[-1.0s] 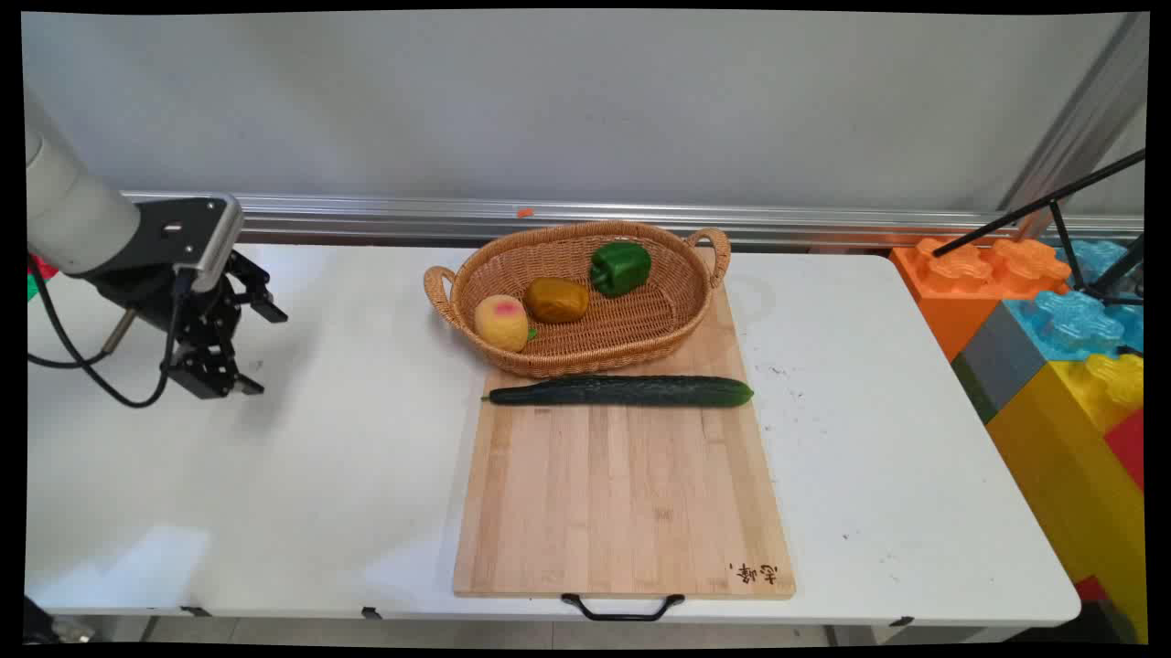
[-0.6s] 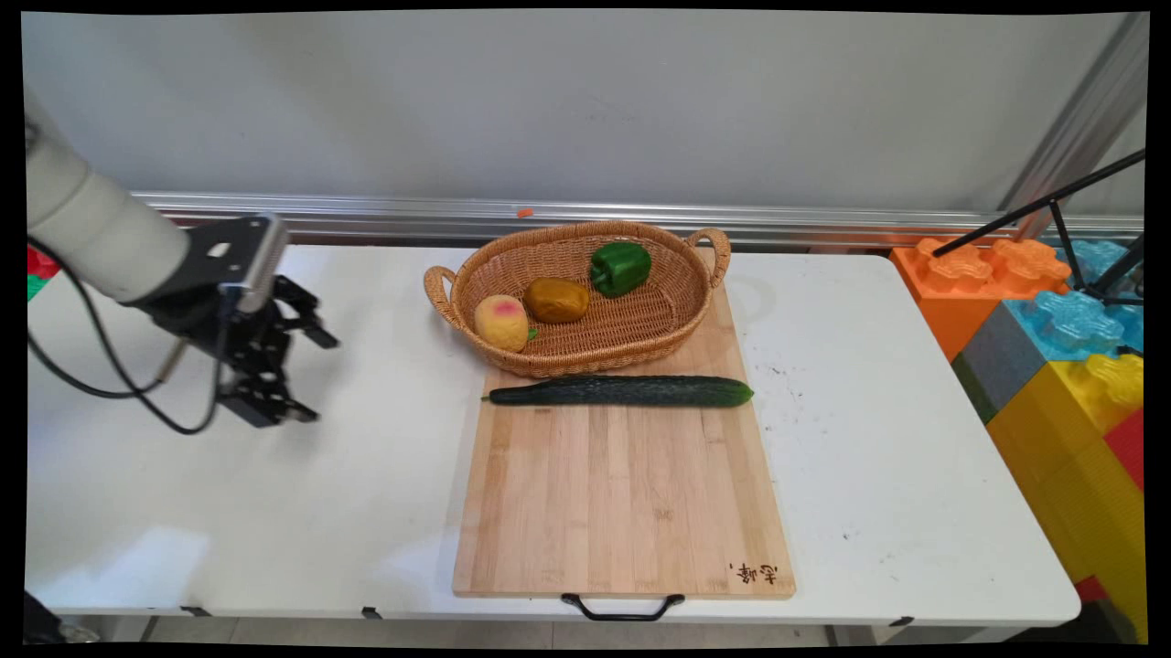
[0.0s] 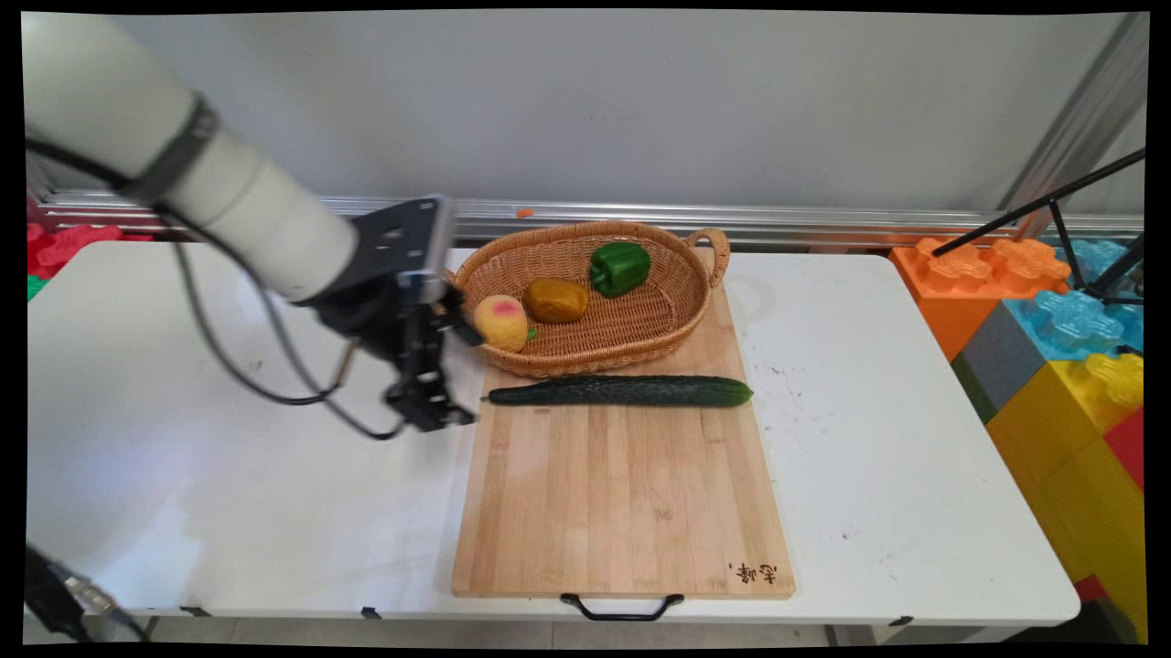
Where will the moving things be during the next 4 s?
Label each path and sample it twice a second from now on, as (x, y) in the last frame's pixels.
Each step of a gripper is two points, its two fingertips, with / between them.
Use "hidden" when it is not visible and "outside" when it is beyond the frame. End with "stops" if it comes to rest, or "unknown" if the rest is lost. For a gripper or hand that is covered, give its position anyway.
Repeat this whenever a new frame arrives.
long green cucumber: (620, 391) (620, 391) (620, 391) (620, 391) (620, 391) (615, 406) (597, 405) (584, 352) (582, 274)
black two-finger gripper: (481, 342)/(470, 419) (595, 335)/(593, 412) (655, 349)/(657, 422) (681, 366)/(683, 433) (690, 375)/(697, 435) (688, 391)/(694, 431) (683, 389)/(688, 423) (668, 338)/(675, 373) (657, 261)/(663, 294)

